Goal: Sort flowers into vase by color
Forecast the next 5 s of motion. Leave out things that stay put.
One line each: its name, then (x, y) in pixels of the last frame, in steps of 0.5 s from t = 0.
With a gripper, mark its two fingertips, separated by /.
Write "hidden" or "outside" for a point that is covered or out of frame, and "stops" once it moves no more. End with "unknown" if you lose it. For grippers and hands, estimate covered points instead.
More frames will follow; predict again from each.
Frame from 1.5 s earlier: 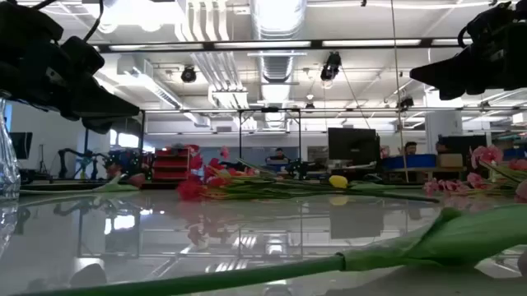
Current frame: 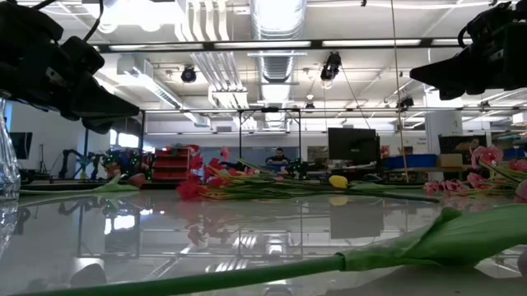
red flower bunch: (268, 188) (268, 188) (268, 188) (268, 188) (235, 182) (244, 41) (271, 24) (276, 28) (246, 28) (185, 27) (124, 25)
robot's left gripper: (134, 110)/(134, 110) (134, 110)/(134, 110) (138, 97)/(138, 97) (146, 28)/(146, 28) (191, 46)/(185, 34) (174, 26)/(167, 11) (228, 3)/outside outside outside outside outside
robot's right gripper: (409, 88)/(408, 88) (404, 69)/(404, 69) (392, 122)/(391, 123) (341, 164)/(340, 168) (298, 198)/(298, 198) (277, 62)/(277, 62) (260, 3)/(260, 3) (251, 1)/(251, 1) outside (254, 9)/(255, 13) outside

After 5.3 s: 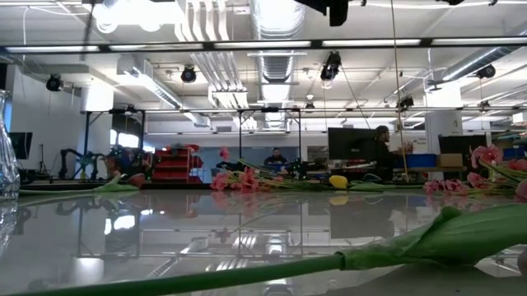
red flower bunch: (87, 25) (19, 23) (15, 34) (21, 52) (23, 60) (25, 67) (30, 61) (35, 56) stops
robot's left gripper: outside outside outside outside (87, 6)/(87, 6) (80, 10)/(80, 10) (41, 36)/(28, 17) outside outside outside outside
robot's right gripper: outside outside/(276, 3) outside/(278, 4) outside/(278, 4) outside/(278, 3) outside/(278, 7) (271, 9)/(280, 27) (286, 37)/(297, 55) (415, 119)/(432, 124) outside outside

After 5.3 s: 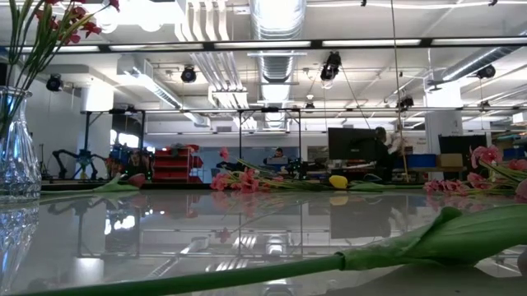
red flower bunch: hidden (502, 122) (412, 91) (401, 136) (401, 172) (362, 129) (293, 25) (205, 26) (174, 30) (139, 29) (47, 29)
pink tulip with green stem: (371, 255) (346, 247) (244, 224) (249, 220) (259, 220) stops
yellow tulip with green leaf: hidden hidden (416, 193) (426, 198) (432, 201) stops
robot's right gripper: outside outside (463, 70)/(463, 70) (449, 143)/(449, 144) (439, 197)/(440, 193) (360, 121)/(360, 121) outside outside outside outside outside

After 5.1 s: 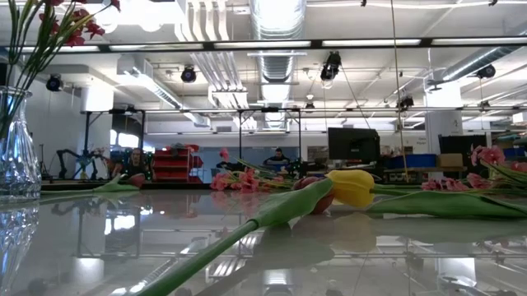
red flower bunch: (35, 56) (39, 56) (42, 56) (44, 57) (44, 59) (46, 61) (63, 67) (49, 53) (44, 53) (40, 53) (32, 53)
red flower bunch: (26, 29) (19, 35) (16, 39) (20, 44) (26, 51) (35, 54) (55, 56) (44, 47) (39, 46) (33, 45) (31, 45)
clear glass vase: (13, 150) (13, 150) (13, 150) (12, 150) (11, 150) (16, 149) (39, 147) (28, 141) stops
robot's left gripper: outside outside outside outside (69, 9)/(69, 9) (49, 26)/(45, 22) (64, 31)/(50, 20) (68, 22)/(54, 12) outside outside outside
robot's right gripper: outside outside outside outside outside outside outside outside (197, 17)/(212, 32) outside/(144, 27) outside/(79, 21)

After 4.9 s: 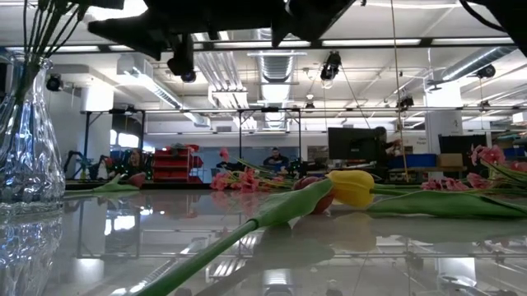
red flower bunch: (33, 53) (29, 53) (35, 53) (85, 54) (130, 58) stops
red flower bunch: (31, 45) (29, 45) (33, 48) (82, 50) (124, 55) stops
clear glass vase: (25, 141) (25, 141) (25, 141) (67, 148) (114, 154) stops
pink tulip with green stem: (259, 220) (259, 220) (259, 220) (259, 220) (259, 220) (259, 220) (259, 220) (259, 220) (259, 220) (246, 222) (225, 225)
yellow tulip with green leaf: (432, 201) (432, 201) (432, 201) (432, 201) (432, 201) (432, 201) (432, 201) (432, 201) (432, 201) (408, 170) (336, 86)
robot's left gripper: outside outside outside outside outside outside outside (1, 119)/outside (2, 66)/outside (38, 21)/outside (38, 76)/(19, 58)
robot's right gripper: outside/(94, 22) (52, 36)/(87, 62) outside/(53, 118) (54, 131)/(90, 134) (100, 139)/(131, 140) (189, 133)/(205, 131) (297, 105)/(307, 118) (506, 112)/(477, 128) outside/(523, 200) (500, 216)/(495, 214) (364, 82)/(364, 83)

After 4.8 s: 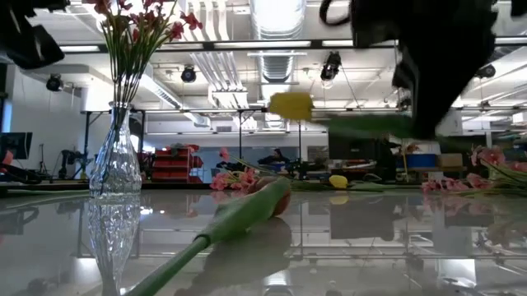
clear glass vase: (116, 156) (116, 156) (116, 156) (116, 156) (116, 156) (116, 156) (117, 156) (121, 156) (124, 156) (127, 156) (129, 156)
yellow tulip with green leaf: (371, 124) (284, 29) (196, 12) (171, 12) (142, 25) (136, 30) (133, 33) (131, 35) (129, 36) stops
robot's left gripper: (31, 60)/(11, 40) (51, 87)/(35, 73) (68, 95)/(56, 84) (74, 85)/(63, 72) (84, 82)/(74, 70) (84, 84)/(74, 72) (84, 84)/(73, 73) (80, 88)/(69, 78) (79, 87)/(69, 75) (91, 83)/(84, 71) (88, 84)/(83, 72)
robot's right gripper: (422, 137)/(421, 137) (273, 3)/(273, 3) outside outside outside outside (152, 15)/(152, 15) (146, 2)/(146, 2) (144, 15)/(144, 15) outside outside

